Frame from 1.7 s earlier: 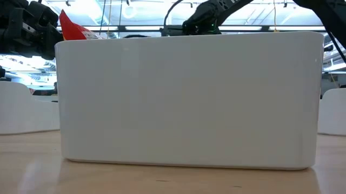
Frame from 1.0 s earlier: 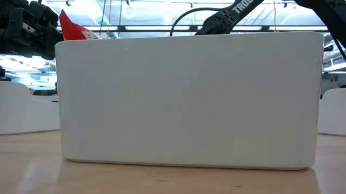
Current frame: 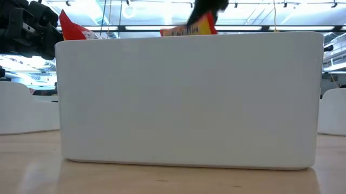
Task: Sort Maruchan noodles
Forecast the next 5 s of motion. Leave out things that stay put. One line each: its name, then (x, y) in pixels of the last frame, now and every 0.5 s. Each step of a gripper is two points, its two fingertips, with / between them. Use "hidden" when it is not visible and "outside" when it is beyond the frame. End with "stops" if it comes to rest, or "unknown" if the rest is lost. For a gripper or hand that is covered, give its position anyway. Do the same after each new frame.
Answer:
white plastic bin with yellow label: (189, 101) (189, 101) (189, 101) (189, 101) (189, 101) (189, 101) (189, 101) (188, 101) (189, 102) (193, 102) (196, 103)
red and yellow noodle packet: (93, 81) (93, 81) (93, 81) (93, 81) (93, 81) (93, 81) (93, 81) (97, 82) (101, 84) (104, 84) (107, 85)
red and yellow noodle packet: (192, 57) (196, 16) (189, 2) hidden hidden hidden (171, 11) (172, 33) (171, 47) stops
right gripper: (188, 27)/(195, 28) outside outside outside outside outside outside (176, 16)/(184, 24) (175, 15)/(183, 23) (174, 14)/(182, 22) (172, 12)/(181, 20)

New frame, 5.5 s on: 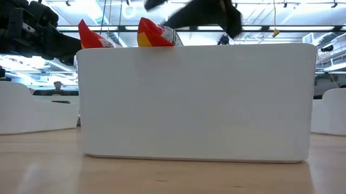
white plastic bin with yellow label: (196, 103) (196, 103) (201, 96) (178, 95) (155, 95) (152, 96) (162, 98) (167, 99) stops
red and yellow noodle packet: (107, 85) (107, 85) (81, 73) (54, 69) (27, 66) (28, 68) (47, 73) (55, 75) stops
red and yellow noodle packet: (162, 75) (162, 75) (189, 59) (164, 56) (140, 53) (138, 55) (151, 62) (157, 65) stops
left gripper: (95, 60)/(100, 56) (95, 60)/(100, 56) (95, 60)/(100, 56) (95, 60)/(100, 56) (95, 60)/(100, 56) (95, 60)/(100, 56) (95, 60)/(100, 56) (95, 58)/(104, 54) (97, 55)/(110, 49) (76, 91)/(96, 81) (62, 117)/(85, 104)
right gripper: (146, 8)/(161, 27) (173, 33)/(178, 40) (205, 38)/(214, 43) outside outside outside (194, 2)/(224, 22) (196, 21)/(221, 35) (199, 53)/(215, 57) (191, 72)/(205, 75) (196, 80)/(207, 80)

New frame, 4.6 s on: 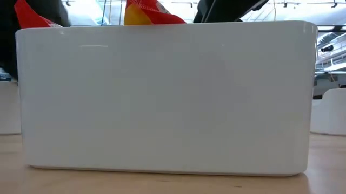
white plastic bin with yellow label: (167, 99) (167, 99) (167, 99) (184, 91) (202, 82) (203, 99) (195, 102) stops
red and yellow noodle packet: (55, 75) (55, 75) (55, 75) (69, 69) (84, 63) (96, 67) (93, 71) stops
red and yellow noodle packet: (157, 65) (157, 65) (157, 65) (140, 63) (122, 61) (129, 70) (130, 77) stops
left gripper: (70, 100)/(92, 89) (59, 121)/(84, 108) (70, 102)/(89, 94) (77, 112)/(91, 104) (84, 121)/(93, 114) (75, 108)/(89, 98) (19, 57)/(54, 35) outside outside outside outside
right gripper: (189, 75)/(203, 78) (197, 81)/(208, 81) (199, 81)/(207, 81) (196, 75)/(204, 75) (194, 69)/(201, 69) (195, 75)/(203, 75) (198, 55)/(207, 57) (196, 25)/(200, 29) outside outside outside

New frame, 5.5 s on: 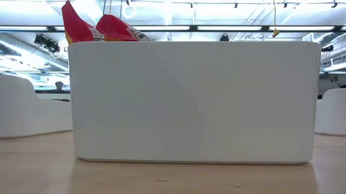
white plastic bin with yellow label: (195, 102) (195, 102) (195, 102) (195, 102) (195, 102) (195, 102) (209, 102) (245, 103) (281, 104) stops
red and yellow noodle packet: (93, 71) (93, 71) (93, 71) (93, 71) (93, 71) (93, 71) (114, 72) (166, 73) (217, 74) stops
red and yellow noodle packet: (130, 77) (130, 77) (130, 77) (130, 77) (130, 77) (130, 77) (152, 77) (208, 79) (264, 81) stops
red and yellow noodle packet: hidden hidden hidden hidden hidden hidden hidden hidden (43, 93) (70, 65) (97, 37)
blue noodle packet: hidden hidden hidden hidden (25, 138) (27, 140) (46, 139) (95, 137) (144, 135) stops

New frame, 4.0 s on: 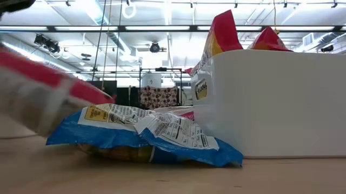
red and yellow noodle packet: (43, 93) (70, 65) (97, 37) (123, 10) (150, 3) (164, 13) (162, 8) (160, 4) (174, 0) (247, 8) (287, 26)
left gripper: (0, 62)/(2, 46) outside outside outside outside outside outside outside outside outside (152, 42)/(157, 26)

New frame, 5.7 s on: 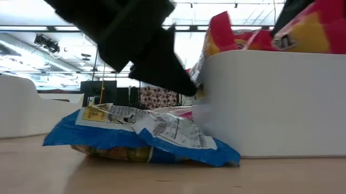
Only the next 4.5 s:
white plastic bin with yellow label: (279, 104) (275, 104) (275, 104) (278, 104) (281, 102) (280, 102) (283, 97) (282, 90) (278, 93) (273, 98)
red and yellow noodle packet: (214, 75) (208, 75) (208, 75) (211, 76) (211, 75) (208, 71) (214, 62) (214, 50) (210, 53) (207, 58)
red and yellow noodle packet: (257, 82) (248, 83) (248, 83) (251, 83) (248, 79) (249, 74) (256, 64) hidden hidden (265, 60)
red and yellow noodle packet: (311, 51) (292, 57) (305, 67) (308, 68) (314, 65) (314, 67) hidden hidden hidden (332, 60)
blue noodle packet: (141, 135) (130, 135) (130, 135) (130, 135) (126, 136) (107, 137) (105, 137) (96, 139) (90, 139) (84, 138)
pink shrimp noodle packet: (180, 121) (177, 121) (177, 121) (177, 121) (177, 121) (177, 121) (177, 121) (176, 121) (173, 121) (171, 122)
left gripper: (192, 95)/(196, 89) (188, 103)/(192, 96) (188, 102)/(194, 96) (192, 102)/(197, 95) (192, 102)/(197, 96) (194, 103)/(199, 97) (197, 93)/(201, 87) (189, 86)/(194, 77) (164, 71)/(170, 61) (134, 54)/(143, 43)
right gripper: (270, 37)/(281, 39) (251, 37)/(265, 40) (269, 25)/(277, 26) (256, 46)/(272, 49) (281, 57)/(292, 58) (296, 59)/(305, 60) outside outside outside (300, 59)/(311, 60)

